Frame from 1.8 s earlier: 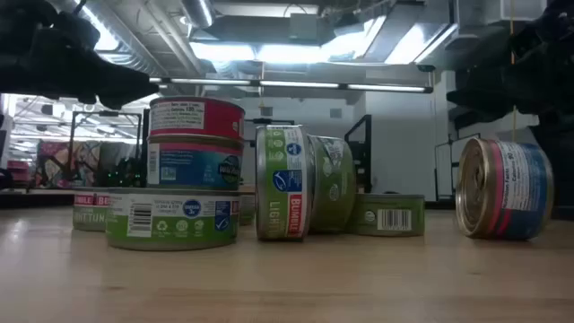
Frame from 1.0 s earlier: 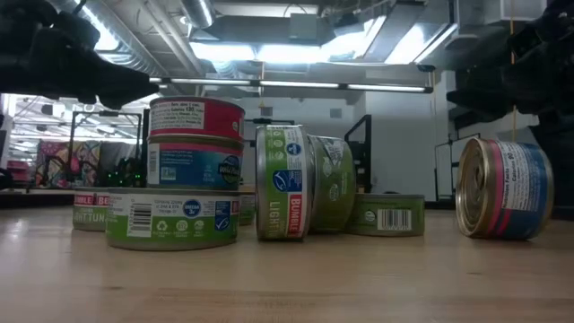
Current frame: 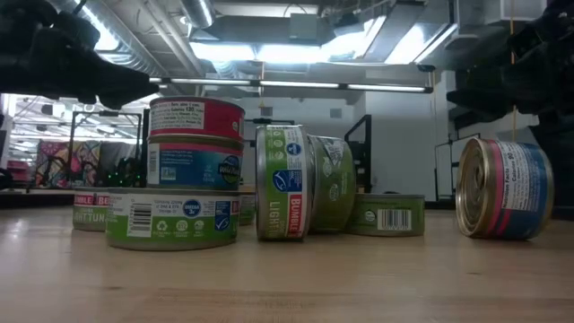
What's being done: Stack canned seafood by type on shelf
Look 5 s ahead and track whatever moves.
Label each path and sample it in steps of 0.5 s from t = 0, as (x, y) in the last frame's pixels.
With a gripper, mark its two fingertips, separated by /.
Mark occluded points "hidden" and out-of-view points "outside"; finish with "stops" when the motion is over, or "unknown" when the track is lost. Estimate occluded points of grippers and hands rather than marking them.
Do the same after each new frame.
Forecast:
robot's left gripper: (159, 88)/(149, 79) (160, 83)/(151, 69) (160, 69)/(151, 46) (168, 57)/(158, 29) (202, 38)/(196, 7) (199, 76)/(205, 43) (149, 113)/(168, 77) (146, 127)/(171, 93) (155, 138)/(182, 104) (160, 137)/(180, 112) (170, 123)/(174, 117)
robot's right gripper: (466, 89)/(447, 101) (466, 89)/(447, 101) (464, 90)/(446, 102) (464, 74)/(446, 92) (463, 61)/(445, 81) (457, 47)/(438, 62) (424, 37)/(404, 44) (372, 43)/(353, 42) (337, 48)/(321, 46) (336, 46)/(316, 45) (337, 47)/(316, 44)

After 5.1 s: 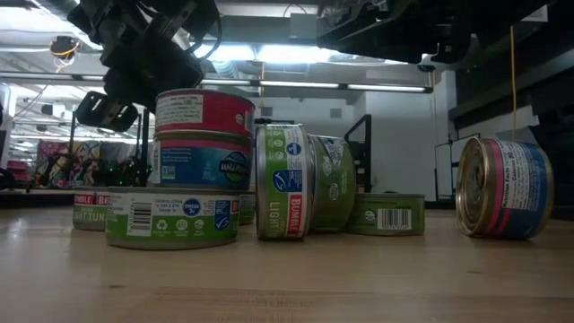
red-labelled seafood can: (205, 114) (204, 105) (207, 106) (230, 93) (256, 91) (268, 106) (268, 125) (263, 140) hidden hidden hidden
robot's left gripper: (172, 120)/(174, 118) (173, 118)/(174, 118) (178, 115)/(178, 115) (199, 103)/(199, 103) (226, 98)/(226, 98) (239, 113)/(239, 113) (242, 127)/(242, 127) (236, 136)/(236, 136) (238, 154)/(238, 154) (237, 169)/(237, 169) (233, 171)/(237, 168)
robot's right gripper: (337, 47)/(316, 44) (348, 38)/(320, 35) (330, 63)/(301, 46) (316, 86)/(291, 57) (306, 90)/(289, 56) (299, 91)/(288, 59) stops

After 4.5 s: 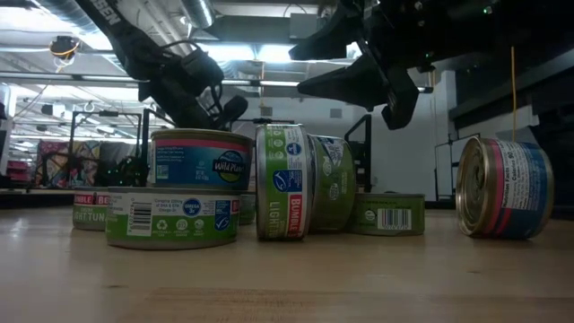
robot's left gripper: (237, 169)/(237, 169) (233, 171)/(237, 168) (236, 166)/(246, 157) (248, 135)/(256, 125) (256, 123)/(263, 111) (259, 114)/(262, 101) (277, 23)/(271, 3) outside outside outside outside/(311, 5)
robot's right gripper: (298, 89)/(288, 58) (298, 89)/(288, 58) (298, 95)/(292, 65) (297, 92)/(293, 67) (301, 51)/(304, 51) (304, 31)/(309, 56) (306, 35)/(310, 55) (339, 11)/(342, 30) outside/(379, 8) outside/(391, 1) outside/(393, 6)

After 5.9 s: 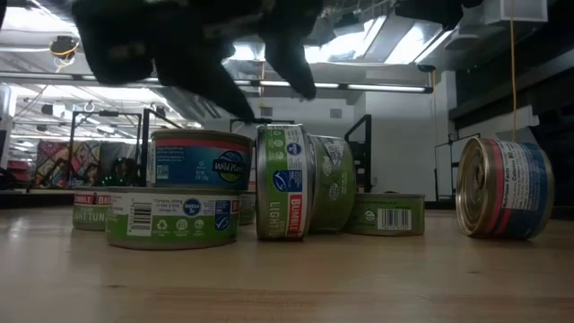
blue and pink Wild Planet can: (202, 161) (202, 161) (202, 161) (202, 161) (202, 161) (200, 161) (193, 163) stops
green Bumble Bee tuna can: (284, 182) (276, 182) (271, 182) (271, 182) (271, 182) (271, 182) (271, 182) (272, 182) (275, 178) (277, 172) (278, 163)
robot's left gripper: (309, 95)/(251, 117) (305, 113)/(246, 136) (313, 103)/(255, 128) (295, 106)/(234, 132) (297, 104)/(237, 135) (290, 111)/(231, 141) (295, 124)/(238, 153) (297, 138)/(244, 165) (285, 141)/(250, 159) (295, 125)/(258, 145) (292, 119)/(255, 140)

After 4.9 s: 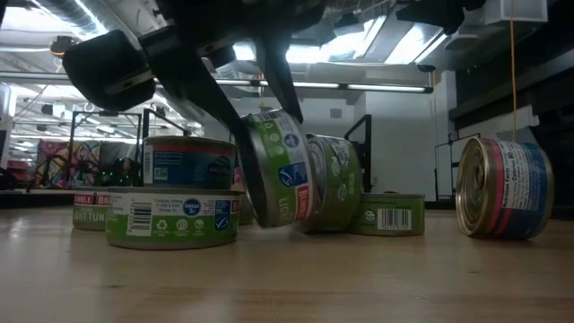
green Bumble Bee tuna can: (278, 168) (279, 145) (279, 122) (280, 99) (277, 83) (247, 107) (209, 120) (201, 130) (202, 135) hidden hidden
robot's left gripper: (292, 121)/(254, 141) (286, 113)/(249, 133) (292, 77)/(260, 98) (295, 50)/(272, 72) (296, 37)/(279, 59) (261, 87)/(249, 102) (221, 106)/(212, 119) (218, 115)/(211, 127) (220, 126)/(215, 137) (220, 140)/(215, 152) (220, 152)/(214, 164)

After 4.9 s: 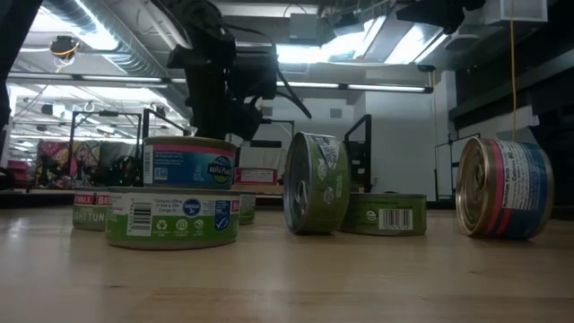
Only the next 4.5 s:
robot's left gripper: (220, 152)/(214, 163) (220, 156)/(214, 168) (220, 157)/(209, 174) (237, 146)/(227, 165) (251, 121)/(249, 139) (241, 84)/(253, 91) (240, 71)/(253, 69) (239, 67)/(254, 62) stops
robot's right gripper: outside/(395, 16) outside/(395, 16) outside/(395, 16) outside/(395, 16) outside/(396, 7) outside/(392, 1) (409, 46)/(375, 42) (390, 56)/(348, 47) (365, 102)/(318, 79) (358, 136)/(308, 111)

